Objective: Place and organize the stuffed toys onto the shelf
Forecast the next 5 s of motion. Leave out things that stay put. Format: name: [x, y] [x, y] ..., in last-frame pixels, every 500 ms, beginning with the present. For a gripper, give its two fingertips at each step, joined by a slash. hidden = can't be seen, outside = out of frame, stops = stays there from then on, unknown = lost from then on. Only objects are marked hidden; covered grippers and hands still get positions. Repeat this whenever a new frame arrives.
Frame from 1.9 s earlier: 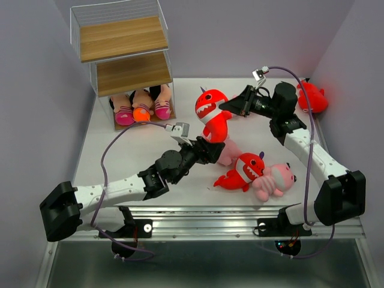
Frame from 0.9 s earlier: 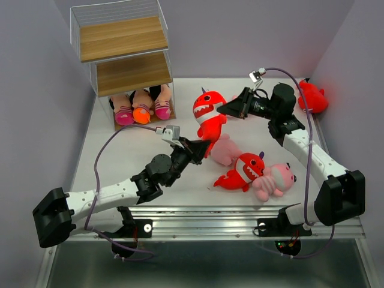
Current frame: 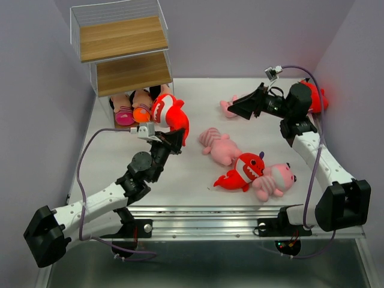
red shark plush: [171, 116] [162, 99] [159, 85] [158, 74] [157, 70] [157, 67] stops
robot's left gripper: [182, 128]/[182, 128] [174, 120]/[174, 120] [169, 101]/[169, 101] [167, 90]/[167, 90] [167, 82]/[167, 82] [167, 79]/[167, 79] [165, 74]/[165, 74] [167, 71]/[167, 71] [166, 70]/[166, 70] [164, 75]/[170, 75] [161, 77]/[172, 77]
robot's right gripper: [227, 108]/[232, 103] [227, 129]/[232, 120] [229, 141]/[233, 130] [233, 142]/[236, 130] stops

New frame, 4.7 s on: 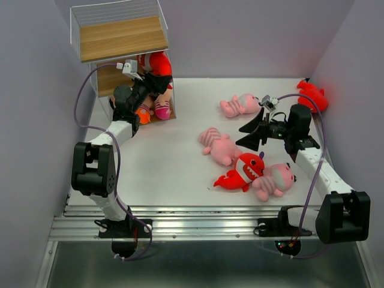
robot's left gripper: [163, 75]/[171, 76] [159, 76]/[172, 76] [158, 80]/[172, 80] [150, 77]/[166, 77] [149, 75]/[165, 73] [152, 71]/[166, 68] [157, 71]/[162, 70] [159, 67]/[161, 66] [157, 64]/[159, 64] stops

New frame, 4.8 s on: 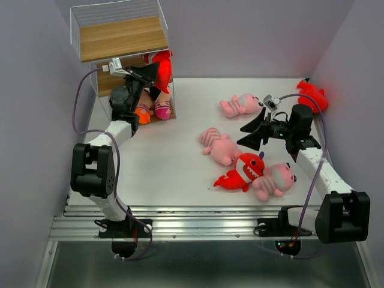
red shark plush: [242, 172] [242, 172] [242, 172] [242, 172] [242, 172] [242, 172] [242, 172] [242, 172] [243, 173] [243, 170] [245, 150]
robot's left gripper: [157, 62]/[158, 62] [157, 63]/[158, 62] [157, 68]/[158, 66] [153, 72]/[161, 65] [149, 73]/[159, 65] [145, 78]/[157, 70] [120, 95]/[139, 91] [123, 132]/[142, 128] [145, 147]/[159, 146] [177, 163]/[188, 163] [197, 151]/[209, 157]
robot's right gripper: [237, 141]/[240, 129] [237, 140]/[241, 129] [237, 140]/[241, 129] [237, 140]/[241, 129] [238, 140]/[241, 128] [238, 140]/[241, 128] [240, 139]/[245, 127] [253, 134]/[266, 122] [249, 171]/[256, 159] [251, 168]/[251, 168] [255, 141]/[255, 141]

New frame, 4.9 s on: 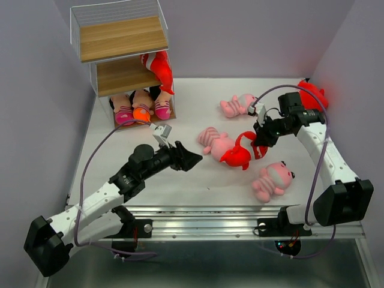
red shark plush: [245, 150] [247, 152] [248, 152] [232, 150] [217, 147] [216, 144] [218, 140] [220, 136] [221, 134] [229, 128] [237, 121]
pink striped plush: [218, 145] [218, 145] [217, 145] [213, 142] [211, 139] stops
robot's left gripper: [190, 153]/[202, 156] [227, 149]/[240, 160] [239, 162]/[239, 162] [214, 163]/[214, 163] [205, 157]/[205, 157] [203, 156]/[203, 156] [208, 146]/[208, 146] [213, 147]/[213, 147] [216, 146]/[216, 146] [200, 128]/[209, 134] [203, 150]/[219, 160]
robot's right gripper: [255, 144]/[255, 144] [256, 145]/[256, 144] [254, 145]/[255, 145] [247, 145]/[257, 130] [239, 134]/[246, 125] [234, 132]/[241, 135] [234, 129]/[240, 140] [233, 118]/[235, 129] [233, 121]/[233, 121] [240, 110]/[240, 110] [248, 103]/[248, 103]

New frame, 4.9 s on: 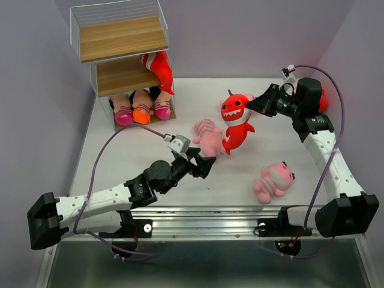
red shark plush: [236, 121] [238, 122] [240, 122] [240, 122] [225, 131] [193, 129] [165, 114] [142, 99] [137, 89] [133, 84] [129, 83]
robot's left gripper: [200, 148]/[215, 156] [221, 149]/[237, 161] [234, 145]/[242, 151] [236, 145]/[236, 145] [221, 147]/[221, 147] [193, 146]/[193, 146] [168, 134]/[168, 134] [150, 113]/[150, 113] [146, 103]/[146, 103] [138, 100]/[138, 100] [138, 98]/[138, 98]
robot's right gripper: [246, 104]/[246, 104] [250, 105]/[251, 105] [249, 109]/[249, 109] [249, 110]/[249, 110] [242, 112]/[250, 114] [238, 124]/[248, 118] [236, 139]/[244, 131] [244, 140]/[252, 131] stops

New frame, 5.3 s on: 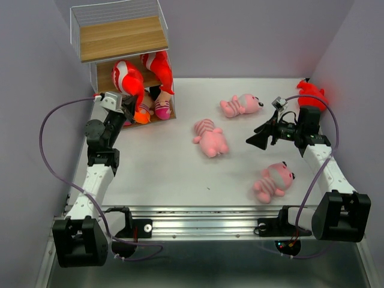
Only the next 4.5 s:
red shark plush: [128, 81] [127, 74] [128, 73] [128, 70] [130, 68] stops
robot's left gripper: [135, 95]/[135, 95] [134, 89]/[134, 89] [133, 87]/[133, 87] [133, 85]/[133, 85] [135, 82]/[135, 82] [137, 81]/[137, 81] [133, 80]/[139, 82] [127, 80]/[141, 84] [116, 82]/[135, 85] [92, 99]/[111, 90]

